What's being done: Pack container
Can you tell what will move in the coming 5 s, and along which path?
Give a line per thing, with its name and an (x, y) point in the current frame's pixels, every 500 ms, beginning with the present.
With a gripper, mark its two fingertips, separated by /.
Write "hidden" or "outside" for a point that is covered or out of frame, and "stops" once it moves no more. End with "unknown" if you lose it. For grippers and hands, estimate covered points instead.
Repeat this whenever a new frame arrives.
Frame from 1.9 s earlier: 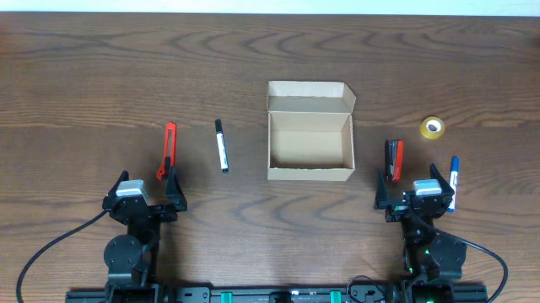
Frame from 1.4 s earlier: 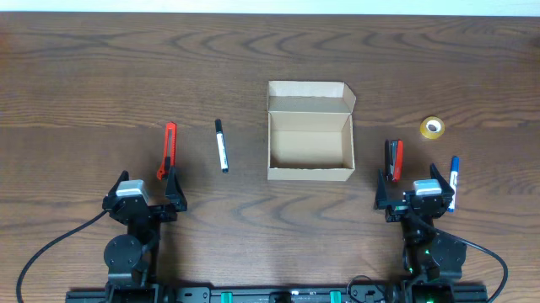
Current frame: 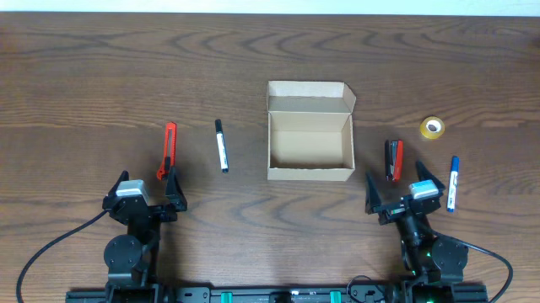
robot's right gripper: (368, 173)/(413, 163) (411, 195)/(467, 194) (458, 240)/(528, 235) (417, 143)/(471, 152) (447, 123)/(505, 135) (500, 117)/outside (465, 107)/(505, 132) (469, 115)/(508, 140) (441, 139)/(476, 161) (437, 134)/(471, 154) (438, 130)/(473, 147)

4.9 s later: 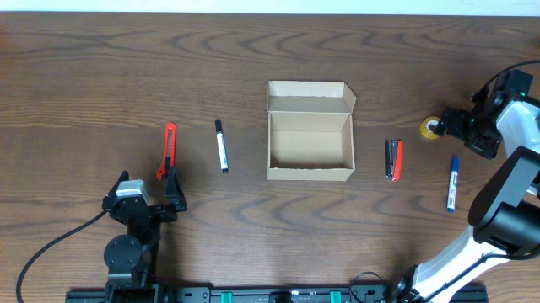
yellow tape roll: (432, 127) (431, 127) (431, 127) (432, 128) (432, 125) (432, 108) (433, 92) (415, 81) (351, 94) (321, 119) (302, 147)
robot's right gripper: (438, 131)/(473, 148) (436, 130)/(471, 147) (437, 128)/(472, 144) (439, 125)/(474, 141) (436, 128)/(470, 144) (449, 135)/(455, 137) (455, 130)/(455, 130) (420, 74)/(420, 74) (349, 97)/(349, 97) (325, 114)/(325, 114) (308, 136)/(308, 136)

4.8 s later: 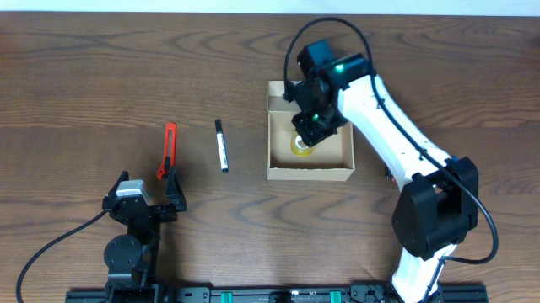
robot's right gripper: (309, 138)/(309, 138) (307, 146)/(307, 146) (305, 145)/(305, 145) (299, 147)/(310, 141) (301, 143)/(315, 135) (392, 82)/(434, 81) (412, 114)/(468, 123) (374, 156)/(418, 165) (381, 161)/(422, 173) (375, 156)/(413, 168) (370, 163)/(406, 174)

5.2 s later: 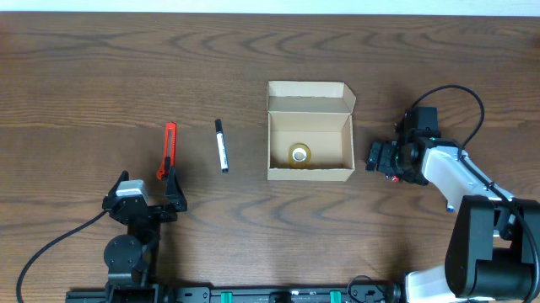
red and black stapler: (394, 160) (391, 159) (390, 143) (394, 113) (385, 99) (350, 117) (319, 134) (310, 138) (308, 146) (309, 150) (309, 152)
robot's right gripper: (371, 161)/(407, 172) (378, 160)/(398, 165) (387, 160)/(390, 160) (394, 143)/(397, 144) (365, 101)/(368, 100) (334, 122)/(336, 120) (319, 137)/(321, 135) (309, 138)/(311, 137) (309, 149)/(310, 147) (308, 150)/(310, 149) (305, 155)/(312, 149)

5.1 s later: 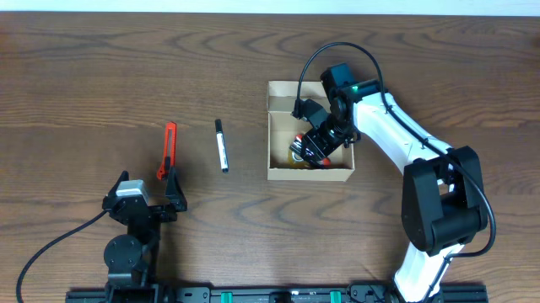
red and black stapler: (310, 152) (326, 153) stops
robot's right gripper: (304, 155)/(313, 148) (304, 131)/(314, 124) (353, 84)/(381, 77) (411, 98)/(462, 105) (454, 133)/(511, 156) (436, 179)/(482, 206) (463, 177)/(498, 213) (459, 168)/(492, 200) (454, 176)/(491, 201) (448, 174)/(487, 193) (438, 180)/(475, 198)

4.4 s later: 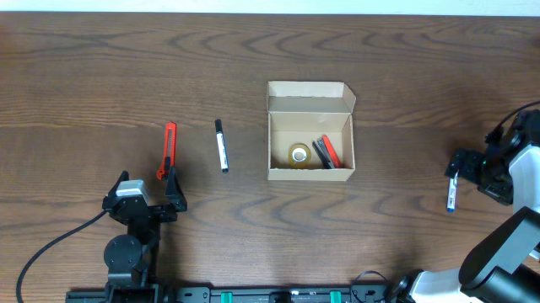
blue-capped marker: (453, 183) (453, 183) (453, 183) (449, 176) (443, 163) (437, 150) (400, 131) (342, 108) (325, 130) (323, 140) (322, 144)
robot's right gripper: (450, 174)/(489, 194) (439, 180)/(476, 198) (440, 178)/(474, 195) (438, 178)/(472, 195) (454, 183)/(454, 183) (441, 174)/(441, 174) (404, 89)/(404, 89) (335, 97)/(335, 97) (322, 137)/(322, 137) (319, 137)/(319, 137) (319, 144)/(319, 144)

